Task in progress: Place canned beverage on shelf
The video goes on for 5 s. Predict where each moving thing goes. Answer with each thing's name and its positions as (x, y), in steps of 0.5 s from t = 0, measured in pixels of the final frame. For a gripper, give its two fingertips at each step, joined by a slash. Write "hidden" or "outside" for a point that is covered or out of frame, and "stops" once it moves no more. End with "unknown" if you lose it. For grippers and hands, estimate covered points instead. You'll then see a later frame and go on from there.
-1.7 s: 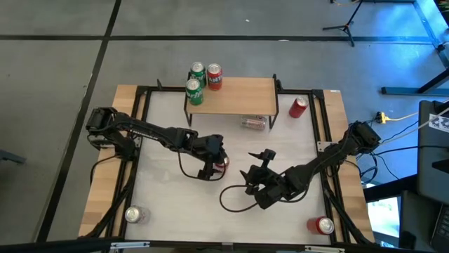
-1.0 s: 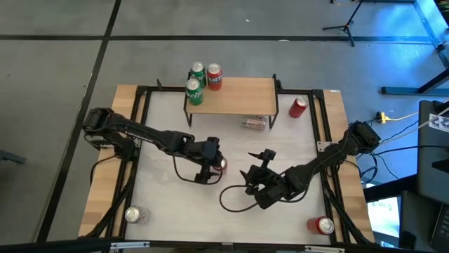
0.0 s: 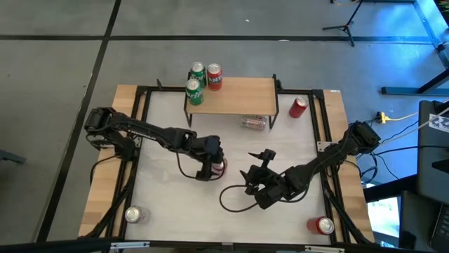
red soda can: (220, 165) (219, 167) (219, 164) (220, 158) (221, 153) (218, 120) (216, 99) (213, 94) stops
robot's left gripper: (224, 155)/(219, 174) (223, 158)/(218, 176) (222, 158)/(218, 175) (222, 160)/(220, 173) (221, 146)/(222, 159) (219, 109)/(224, 124) (209, 89)/(216, 100) stops
robot's right gripper: (240, 170)/(249, 153) (240, 170)/(249, 153) (240, 169)/(249, 153) (240, 169)/(248, 153) (240, 169)/(248, 153) (240, 162)/(251, 147) (240, 155)/(252, 141) stops

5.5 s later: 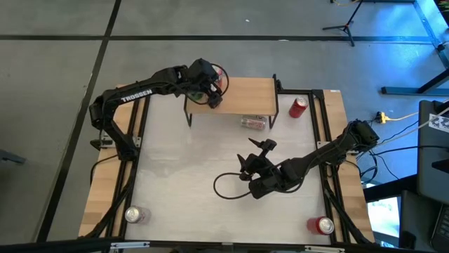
robot's left gripper: (211, 80)/(220, 92) (212, 81)/(220, 96) (205, 108)/(207, 124) (211, 115)/(212, 130) (212, 104)/(214, 119) (212, 98)/(214, 113) (211, 98)/(214, 113) (195, 125)/(198, 141) (187, 152)/(189, 168) stops
robot's right gripper: (238, 153)/(249, 139) (238, 154)/(249, 139) (238, 155)/(249, 140) (237, 156)/(248, 141) (237, 156)/(248, 141) (237, 156)/(248, 141) (237, 156)/(248, 141) (241, 161)/(250, 145) (250, 156)/(260, 143) (250, 141)/(262, 130) (248, 134)/(259, 123)

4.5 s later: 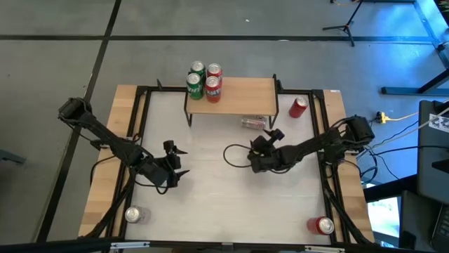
silver soda can: (253, 123) (253, 123) (253, 123) (252, 123) (246, 134) (239, 152) (233, 162) (230, 164) (230, 166) stops
robot's left gripper: (188, 154)/(190, 170) (188, 154)/(190, 170) (189, 154)/(190, 170) (189, 154)/(190, 170) (189, 154)/(190, 170) (196, 162)/(196, 178) (209, 169)/(207, 185) (215, 162)/(213, 177) (225, 158)/(221, 174) stops
robot's right gripper: (250, 141)/(262, 130) (248, 134)/(259, 123) (247, 131)/(258, 120) (247, 130)/(257, 118) (236, 156)/(244, 141) (236, 163)/(243, 148) (236, 175)/(241, 160) (233, 177)/(237, 161) stops

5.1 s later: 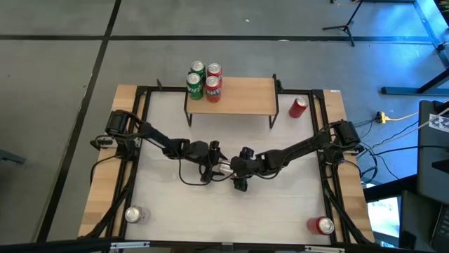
silver soda can: (231, 169) (231, 171) (229, 175) (216, 169) (215, 168) (216, 166) (217, 163) (218, 161) (218, 161) (224, 161) (232, 163)
robot's left gripper: (228, 160)/(225, 174) (227, 164)/(225, 176) (227, 167)/(223, 180) (213, 161)/(207, 175) (212, 162)/(206, 176) (213, 158)/(208, 173) (213, 157)/(209, 172) (214, 155)/(210, 169) (214, 154)/(210, 169) (215, 155)/(211, 171) (210, 166)/(206, 181)
robot's right gripper: (230, 178)/(234, 162) (238, 180)/(241, 163) (256, 188)/(262, 170) (248, 182)/(255, 166) (234, 183)/(238, 162) (228, 179)/(231, 157) (221, 173)/(225, 152) (219, 168)/(223, 149) (220, 166)/(223, 151) (223, 166)/(227, 151) (232, 168)/(236, 155)

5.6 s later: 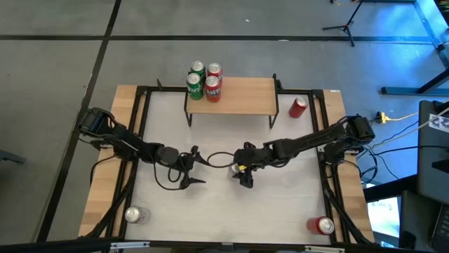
robot's left gripper: (211, 166)/(206, 182) (211, 166)/(206, 182) (220, 163)/(218, 179) (230, 168)/(225, 183) (228, 181)/(220, 196) (227, 160)/(226, 176) (228, 176)/(222, 192) (223, 172)/(219, 188) (228, 164)/(226, 180) (231, 177)/(225, 193) (219, 183)/(213, 199)
robot's right gripper: (233, 176)/(234, 163) (232, 178)/(233, 162) (248, 184)/(252, 167) (237, 181)/(245, 164) (242, 176)/(249, 160) (238, 180)/(246, 163) (241, 177)/(247, 160) (241, 182)/(248, 164) (238, 178)/(247, 161) (246, 175)/(254, 158) (248, 184)/(255, 166)

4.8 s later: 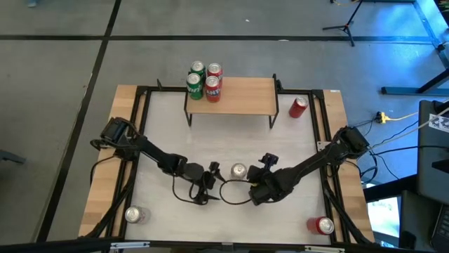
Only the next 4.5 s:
silver soda can: (239, 172) (239, 172) (239, 172) (239, 172) (240, 171) (239, 155) (238, 129) (237, 103) (239, 82) (236, 78)
robot's left gripper: (227, 183)/(221, 199) (214, 182)/(209, 198) stops
robot's right gripper: (251, 178)/(258, 162) (245, 185)/(254, 168) (232, 174)/(246, 159) (232, 175)/(244, 161) (230, 174)/(243, 161) (231, 174)/(240, 163) (231, 151)/(240, 138) (228, 105)/(237, 94) (235, 80)/(244, 71) (231, 76)/(238, 67)

